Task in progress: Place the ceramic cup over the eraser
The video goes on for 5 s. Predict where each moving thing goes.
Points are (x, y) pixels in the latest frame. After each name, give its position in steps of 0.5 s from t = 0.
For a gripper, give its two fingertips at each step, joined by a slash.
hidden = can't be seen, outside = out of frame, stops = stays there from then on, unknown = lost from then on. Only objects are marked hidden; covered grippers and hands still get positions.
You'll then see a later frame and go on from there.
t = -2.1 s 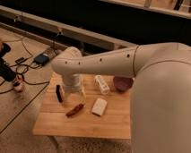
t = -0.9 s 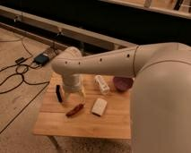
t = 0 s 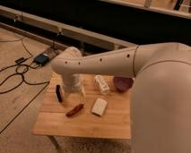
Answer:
white cup: hidden hidden hidden (78, 76) (78, 76) (78, 76) (78, 76) (78, 75) (78, 73) (78, 73) (77, 71)
robot's right gripper: (67, 101)/(85, 99) (67, 101)/(85, 99) (73, 96)/(90, 93) (73, 88)/(88, 84) (72, 82)/(86, 77) (70, 78)/(82, 73) (70, 78)/(82, 72) (70, 75)/(82, 69) (69, 75)/(81, 69) (73, 73)/(78, 71) (75, 70)/(76, 69)

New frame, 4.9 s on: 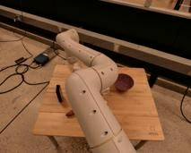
white cup: (78, 71) (74, 68) (67, 69) (62, 74) (59, 80) (57, 87) (60, 90) (61, 92) (62, 92) (63, 94) (63, 95)
robot's right gripper: (76, 70)/(77, 70) (72, 67)/(73, 66) (66, 66)/(67, 65) (59, 73)/(60, 73) (57, 79)/(58, 78) (55, 83)/(56, 83) (59, 87)/(60, 86) (58, 88)/(59, 87) (56, 92)/(65, 86) (53, 95)/(69, 84) (52, 95)/(69, 85)

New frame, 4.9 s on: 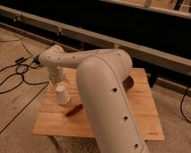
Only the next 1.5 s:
robot's right gripper: (52, 95)/(69, 85) (54, 93)/(70, 83) (55, 88)/(72, 79) (54, 88)/(71, 79)

